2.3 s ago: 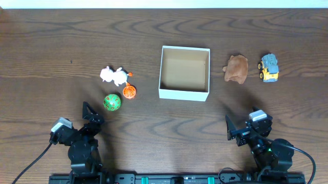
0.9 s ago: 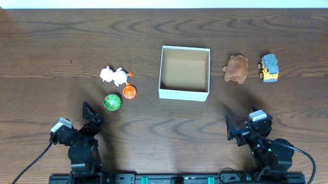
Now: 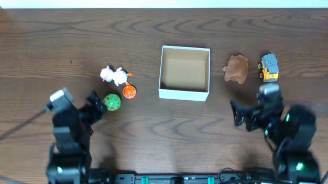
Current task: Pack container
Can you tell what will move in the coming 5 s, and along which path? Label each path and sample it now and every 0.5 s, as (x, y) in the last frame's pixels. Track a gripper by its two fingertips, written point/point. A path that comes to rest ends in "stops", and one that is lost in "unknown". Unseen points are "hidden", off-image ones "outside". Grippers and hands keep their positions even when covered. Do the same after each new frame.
brown plush animal: (236, 70) (236, 70) (236, 70) (231, 68) (209, 60) (187, 53) (172, 53) (171, 62) (172, 66) stops
robot's left gripper: (72, 108)/(95, 94) (70, 84)/(97, 72) (75, 85)/(101, 75) stops
robot's right gripper: (232, 101)/(258, 94) (239, 57)/(266, 54) (233, 61)/(257, 62) (226, 68)/(245, 70) (235, 72)/(240, 73) (193, 36)/(200, 36) (170, 57)/(176, 58) (167, 62)/(175, 62) (163, 58)/(184, 58) (240, 34)/(269, 43) (268, 56)/(295, 59)

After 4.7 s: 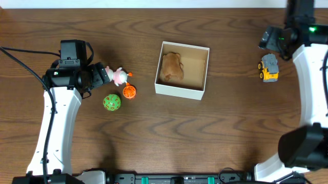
white cardboard box: (182, 71) (182, 71) (182, 71) (182, 71) (182, 71) (182, 71) (184, 70) (186, 70) (186, 70) (186, 70) (189, 71)
yellow and grey toy truck: (269, 68) (269, 68) (269, 68) (248, 57) (228, 46) (203, 47) (190, 59) (196, 62) stops
robot's right gripper: (269, 41)/(297, 51) (270, 54)/(296, 56) (264, 66)/(282, 67) (267, 67)/(278, 68) (255, 56)/(266, 56) (186, 50)/(194, 40) (193, 59)/(197, 49) (197, 64)/(201, 52) (188, 58)/(198, 41) (187, 70)/(187, 70) (203, 85)/(203, 85)

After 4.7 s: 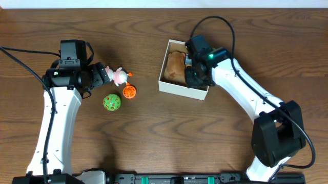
white cardboard box: (186, 70) (191, 72) (194, 74) stops
brown plush animal: (176, 66) (179, 70) (181, 73) stops
pink and white toy duck: (115, 76) (115, 76) (115, 76) (115, 76) (115, 76) (115, 76) (115, 76) (117, 64) (155, 64) (182, 75) (187, 80)
robot's left gripper: (75, 85)/(101, 75) (75, 85)/(101, 75) (75, 85)/(101, 75) (80, 83)/(104, 72) (96, 82)/(118, 77) (91, 71)/(112, 66) (104, 73)/(115, 71) (109, 68)/(111, 67) (151, 52)/(153, 52) (183, 70)/(184, 70) (180, 77)/(184, 76)
robot's right gripper: (194, 81)/(194, 81) (212, 85)/(212, 85) (199, 72)/(214, 69) (263, 48)/(289, 60) (278, 55)/(303, 72) stops

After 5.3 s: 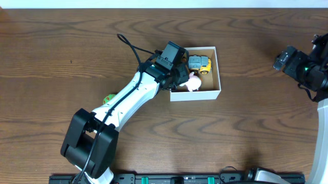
pink and white toy duck: (188, 81) (184, 84) stops
green patterned ball: (112, 102) hidden hidden hidden (115, 103) (141, 87) (169, 70) (188, 59) hidden (206, 80) (206, 81)
robot's left gripper: (179, 78)/(186, 75) (174, 78)/(186, 73) (121, 86)/(139, 78) (99, 98)/(118, 93) (103, 102)/(121, 100) (110, 107)/(120, 105) (128, 64)/(139, 64) (197, 69)/(208, 74) (199, 81)/(214, 88) (175, 63)/(198, 72) (116, 82)/(139, 81)

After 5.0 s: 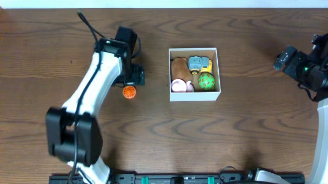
toy orange slice: (129, 92) (129, 92) (134, 91) (156, 85) (178, 80) (196, 74) (197, 71) stops
robot's left gripper: (116, 83)/(139, 83) (119, 93)/(140, 94) (122, 93)/(138, 94) (124, 93)/(135, 95) (134, 62)/(147, 65) (188, 61)/(201, 68) (179, 70)/(193, 75) (83, 50)/(118, 48) (47, 71)/(85, 62) stops
robot's right gripper: (278, 56)/(303, 72) (278, 56)/(303, 72) (278, 56)/(303, 72) (278, 56)/(303, 72) (278, 56)/(303, 72) (278, 56)/(303, 72) (278, 56)/(303, 72) (278, 55)/(303, 71) (247, 55)/(278, 48) (243, 79)/(278, 57) (237, 91)/(269, 65)

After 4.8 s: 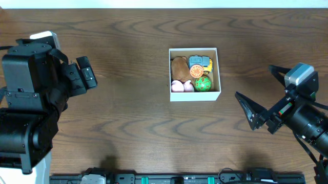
robot's left gripper: (47, 71)/(85, 62) (47, 70)/(85, 62) (47, 70)/(85, 62) (47, 71)/(85, 62) (47, 71)/(85, 62) (47, 71)/(85, 62) (30, 76)/(69, 63) (58, 96)/(89, 86) (73, 113)/(100, 104) (78, 115)/(103, 108) (80, 116)/(105, 109)
robot's right gripper: (237, 90)/(269, 66) (238, 95)/(272, 70) (230, 120)/(259, 104) (222, 119)/(247, 107) (223, 118)/(249, 106) stops

